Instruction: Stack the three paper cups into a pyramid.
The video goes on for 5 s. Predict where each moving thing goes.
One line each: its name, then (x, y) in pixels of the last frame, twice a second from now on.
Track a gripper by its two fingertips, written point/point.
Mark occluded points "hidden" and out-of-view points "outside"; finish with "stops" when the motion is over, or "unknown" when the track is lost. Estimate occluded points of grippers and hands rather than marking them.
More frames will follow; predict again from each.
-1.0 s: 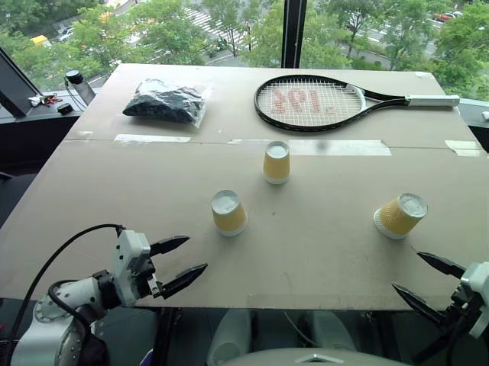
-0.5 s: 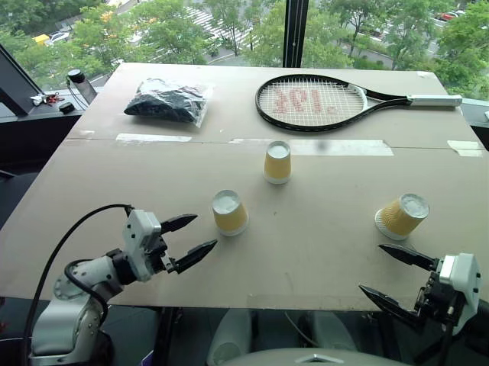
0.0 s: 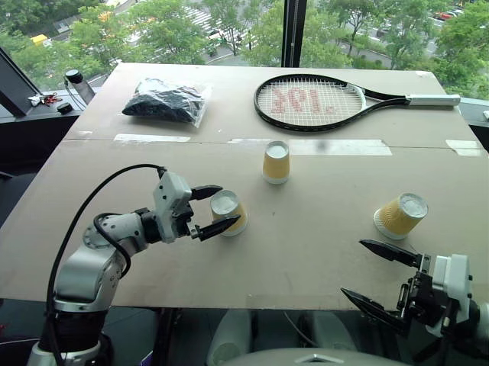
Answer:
yellow paper cup: (228, 213) (232, 207) (255, 195) (277, 183) (277, 185) (277, 185) (275, 185) stops
yellow paper cup: (400, 217) (400, 217) (400, 217) (400, 217) (400, 217) (400, 217) (403, 214) (403, 211) (321, 186) (306, 190) (304, 191)
left gripper: (223, 188)/(241, 216) (227, 187)/(244, 208) (251, 176)/(266, 197) (276, 165)/(289, 185) (276, 164)/(289, 194) (255, 174)/(267, 200) (241, 185)/(253, 214) (231, 195)/(241, 228) (218, 205)/(226, 239) (210, 210)/(219, 243) (210, 209)/(220, 242)
right gripper: (359, 241)/(340, 288) (364, 235)/(340, 277) (367, 233)/(340, 273) (369, 231)/(341, 270) (370, 233)/(342, 272) (398, 212)/(361, 238) (414, 203)/(379, 219) (419, 198)/(391, 204) (331, 175)/(310, 185) (316, 178)/(296, 189) (313, 175)/(286, 195)

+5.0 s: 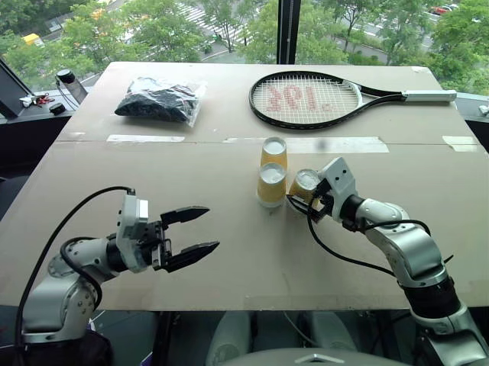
yellow paper cup: (274, 159) (274, 159) (270, 159) (267, 159) (273, 142) (280, 125) (295, 113) (292, 132) (290, 150) (288, 161) (287, 160)
left gripper: (210, 209)/(220, 242) (211, 208)/(222, 242) (198, 212)/(207, 246) (185, 214)/(193, 249) (184, 212)/(194, 246) (184, 210)/(194, 243) (182, 207)/(192, 240) (171, 199)/(177, 233) (160, 192)/(162, 226) (153, 190)/(152, 224) (154, 191)/(152, 225)
right gripper: (313, 175)/(286, 195) (319, 136)/(296, 165) (293, 130)/(274, 156) (270, 124)/(255, 149) (277, 110)/(263, 135) (284, 96)/(271, 122) (302, 83)/(289, 113) (297, 102)/(286, 132) (293, 120)/(283, 152) (290, 131)/(281, 165) (290, 130)/(282, 168)

